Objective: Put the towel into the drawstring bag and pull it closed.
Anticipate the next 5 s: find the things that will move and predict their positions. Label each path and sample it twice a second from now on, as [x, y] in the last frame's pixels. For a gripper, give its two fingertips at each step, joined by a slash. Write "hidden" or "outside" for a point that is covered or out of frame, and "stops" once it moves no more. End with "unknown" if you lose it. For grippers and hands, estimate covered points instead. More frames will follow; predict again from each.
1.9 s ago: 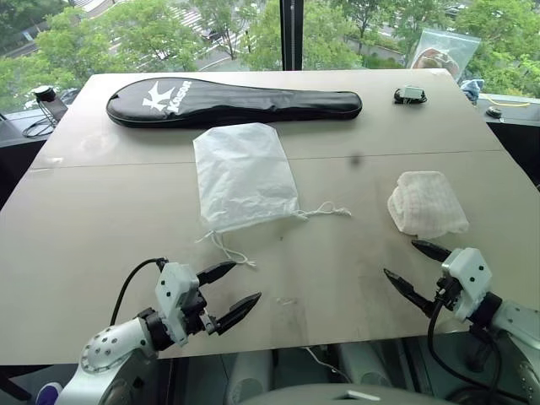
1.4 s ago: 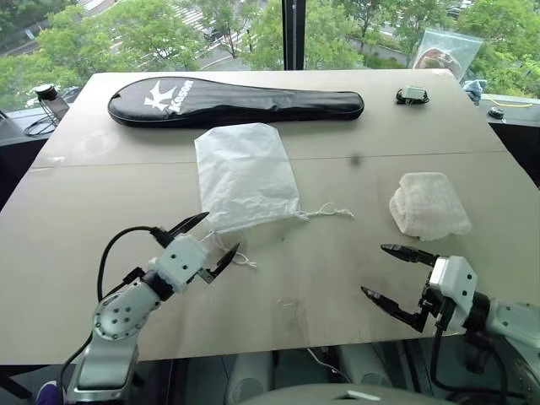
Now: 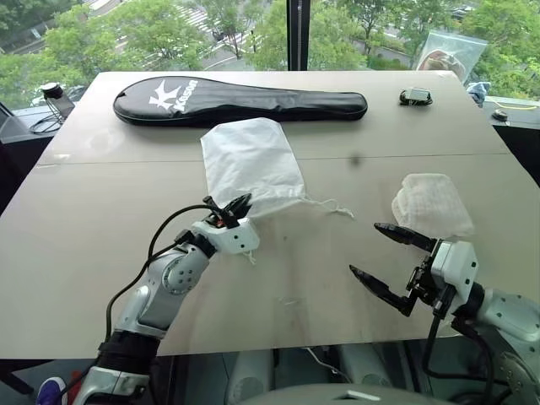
white drawstring bag: [251, 169] [262, 159] [284, 140] [286, 139] [296, 143] [305, 135] [267, 132] [243, 152] [256, 175] [257, 171] [255, 176]
folded white towel: [431, 207] [431, 207] [431, 207] [416, 209] [369, 213] [319, 201] [323, 166] [301, 179] [305, 210] [297, 204] [284, 199]
left gripper: [251, 194]/[251, 204] [257, 170]/[264, 172] [275, 146]/[280, 147] [276, 140]/[281, 141] [288, 144]/[294, 147] [305, 166]/[310, 170] [306, 181]/[312, 184] [310, 201]/[316, 204] [302, 212]/[307, 215] [298, 219]/[303, 221] [300, 220]/[305, 222]
right gripper: [374, 224]/[349, 266] [394, 198]/[364, 226] [429, 192]/[429, 197] [409, 206]/[413, 212] [364, 207]/[368, 212] [314, 197]/[316, 201] [325, 170]/[327, 174] [310, 190]/[311, 195] [310, 210]/[312, 215] [308, 210]/[310, 215] [302, 204]/[300, 210]

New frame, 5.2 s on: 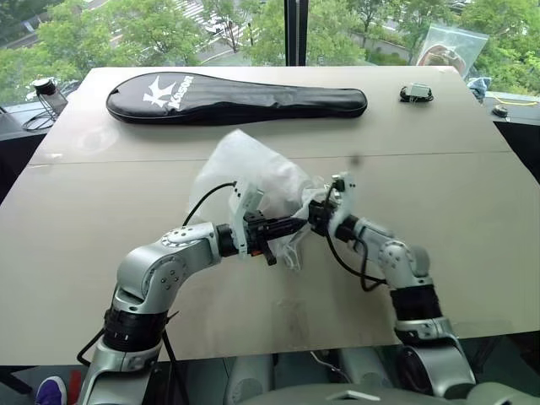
white drawstring bag: [256, 185] [258, 185] [256, 183] [254, 183] [253, 182] [253, 182] [252, 182] [252, 182] [253, 183] [252, 181] [257, 170]
folded white towel: [279, 203] [280, 203] [277, 200] [276, 199] [275, 199] [275, 199] [274, 199] [273, 199] [272, 198] [272, 196] [271, 187]
left gripper: [302, 219]/[307, 222] [290, 210]/[296, 213] [285, 203]/[291, 206] [282, 202]/[288, 205] [281, 203]/[287, 206] [281, 203]/[287, 206] [281, 204]/[287, 206] [281, 207]/[287, 210] [278, 212]/[284, 214] [275, 206]/[281, 208] [260, 179]/[267, 185]
right gripper: [299, 202]/[295, 210] [327, 205]/[312, 212] [331, 204]/[326, 206] [342, 196]/[339, 198] [351, 187]/[348, 190] [342, 187]/[340, 189] [333, 187]/[330, 188] [326, 184]/[323, 186] [337, 172]/[333, 174] [360, 168]/[356, 170] [367, 170]/[362, 173]

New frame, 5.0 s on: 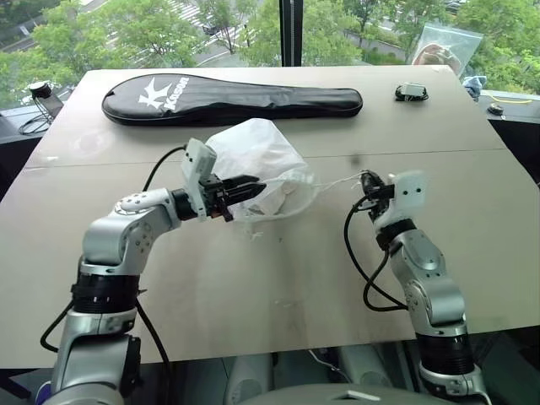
white drawstring bag: [257, 170] [257, 171] [254, 172] [256, 171] [255, 170] [261, 151] [275, 136] [277, 135] [277, 134] [286, 138] [302, 154]
folded white towel: [271, 187] [271, 187] [271, 186] [272, 184] [269, 182] [267, 163] hidden hidden hidden hidden hidden
left gripper: [260, 179]/[267, 185] [238, 190]/[251, 203] [219, 215]/[233, 229] [235, 230]/[246, 240] [247, 221]/[252, 223] [212, 180]/[217, 181] [207, 165]/[212, 166] [204, 152]/[209, 154] [198, 151]/[203, 154] [202, 146]/[209, 150] [223, 194]/[238, 208]
right gripper: [367, 170]/[362, 173] [355, 176]/[350, 178] [352, 178]/[347, 181] [353, 171]/[348, 174] [357, 162]/[352, 165] [382, 103]/[376, 107] [397, 75]/[391, 79] [401, 76]/[396, 79] [400, 79]/[395, 83] [412, 68]/[406, 72] [407, 77]/[401, 80]

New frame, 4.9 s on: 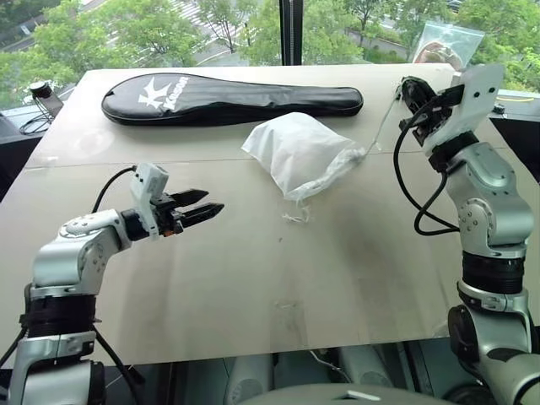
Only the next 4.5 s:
white drawstring bag: [301, 154] [303, 154] [301, 154] [296, 146] [285, 124] [285, 87] [343, 111] [414, 121] [332, 138] [316, 184]
left gripper: [209, 192]/[224, 205] [267, 200]/[279, 215] [298, 210]/[304, 219] [286, 190]/[290, 193] [232, 122]/[236, 123] [149, 36]/[155, 37] [49, 22]/[56, 23] [162, 71]/[167, 72] [219, 105]/[224, 106] [193, 151]/[219, 164]
right gripper: [408, 77]/[402, 80] [405, 77]/[399, 80] [405, 78]/[399, 82] [409, 73]/[403, 76] [421, 56]/[414, 61] [448, 24]/[441, 29] outside [485, 0]/[478, 0] [418, 0]/[412, 3] [372, 208]/[355, 229]

